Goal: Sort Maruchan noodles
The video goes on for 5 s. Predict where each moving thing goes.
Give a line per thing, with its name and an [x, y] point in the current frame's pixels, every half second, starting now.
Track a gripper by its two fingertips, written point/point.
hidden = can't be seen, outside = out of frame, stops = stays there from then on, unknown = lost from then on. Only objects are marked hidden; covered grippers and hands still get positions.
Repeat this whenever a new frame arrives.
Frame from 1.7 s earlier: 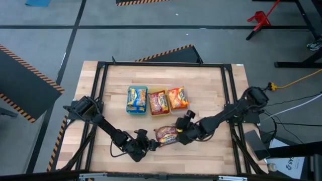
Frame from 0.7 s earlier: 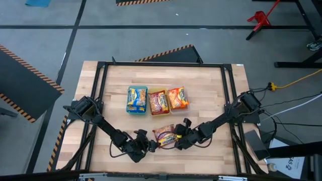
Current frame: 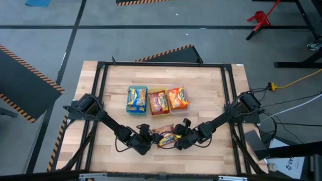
dark red Maruchan noodle packet: [166, 136] [165, 135] [164, 134] [162, 124] [159, 104] stops
robot's left gripper: [157, 136]/[163, 136] [161, 135]/[165, 135] [161, 143]/[163, 144] [158, 123]/[159, 123] [159, 106]/[159, 105] [161, 106]/[161, 104] [162, 106]/[162, 105] [162, 105]/[162, 104] [162, 106]/[162, 104] [163, 106]/[163, 105] [163, 108]/[164, 106]
robot's right gripper: [173, 132]/[173, 132] [173, 133]/[173, 133] [177, 133]/[177, 133] [184, 127]/[184, 127] [184, 125]/[184, 125] [184, 126]/[184, 126] [184, 126]/[184, 126] [182, 120]/[182, 119] [177, 119]/[179, 113] [170, 118]/[171, 111] [167, 112]/[169, 105]

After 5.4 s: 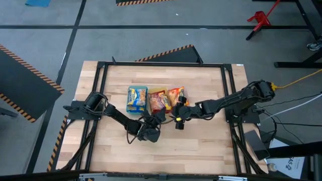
robot's left gripper: [164, 108]/[166, 107] [164, 111]/[166, 110] [164, 115]/[166, 114] [158, 127]/[159, 126] [151, 139]/[149, 145] [129, 129]/[124, 137] [119, 122]/[114, 127] [116, 125]/[110, 131] [119, 108]/[115, 114] [95, 99]/[89, 105] [117, 113]/[113, 118]
robot's right gripper: [169, 115]/[170, 108] [170, 119]/[170, 111] [169, 112]/[169, 105] [172, 110]/[171, 103] [196, 102]/[195, 94] [230, 101]/[225, 93] [219, 107]/[215, 100] [206, 111]/[203, 105] [209, 109]/[206, 103] [218, 105]/[214, 99] [203, 114]/[201, 108]

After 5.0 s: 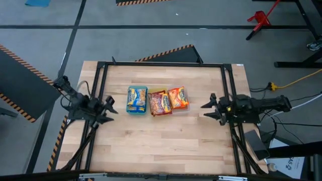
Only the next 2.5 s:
robot's left gripper: [117, 113]/[113, 118] [122, 110]/[120, 116] stops

